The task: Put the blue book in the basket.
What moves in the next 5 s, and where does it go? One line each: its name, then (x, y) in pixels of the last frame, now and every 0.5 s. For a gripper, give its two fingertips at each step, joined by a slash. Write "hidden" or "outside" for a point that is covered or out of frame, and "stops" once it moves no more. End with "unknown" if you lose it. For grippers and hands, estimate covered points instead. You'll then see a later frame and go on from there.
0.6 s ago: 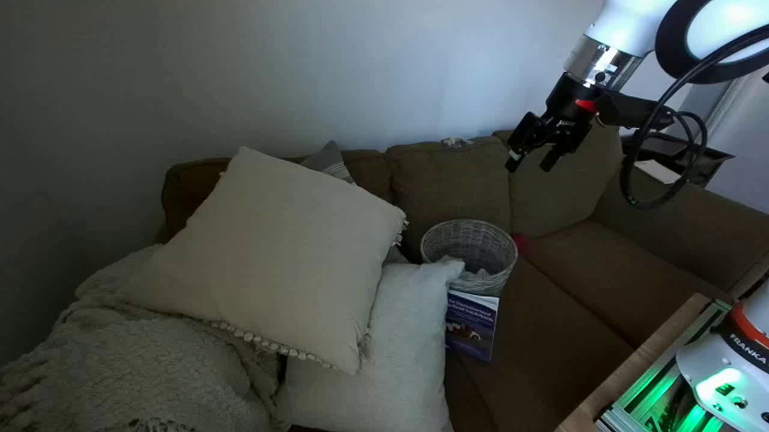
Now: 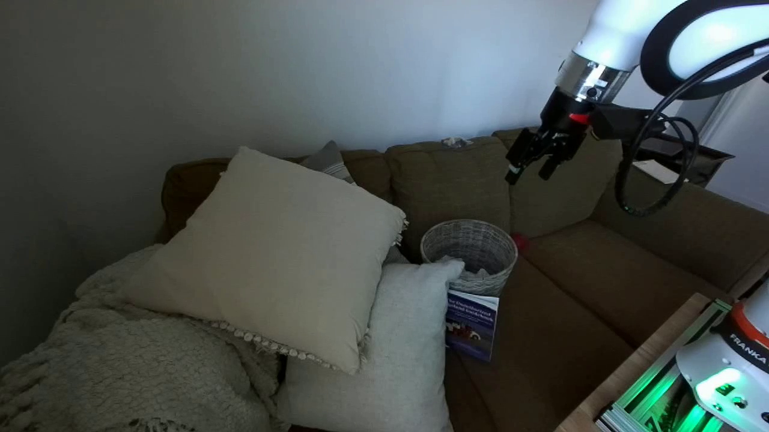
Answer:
gripper: (542, 176)/(513, 180) (551, 227)/(529, 244) (551, 275)/(533, 295) (545, 280)/(527, 300) (538, 295)/(520, 315) (528, 297)/(509, 315) (502, 293)/(488, 314) (505, 290)/(496, 315) (499, 295)/(492, 321) (479, 312)/(474, 332) (476, 314)/(474, 319)

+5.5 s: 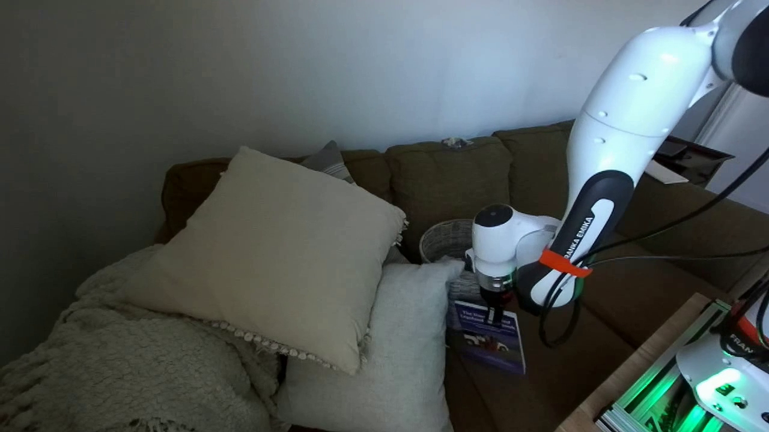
blue book: (489, 336) (490, 300) (479, 248) (492, 217) (505, 186) (501, 203) (491, 213) (486, 206) (486, 219) (482, 238) (478, 250)
gripper: (496, 322)/(495, 325) (501, 289)/(500, 292) (498, 233)/(496, 236) (520, 164)/(517, 166) (524, 164)/(521, 165) (514, 188)/(511, 189) (503, 199)/(500, 200) (498, 192)/(495, 193) (499, 204)/(496, 205) (490, 234)/(487, 235) (495, 217)/(484, 218)

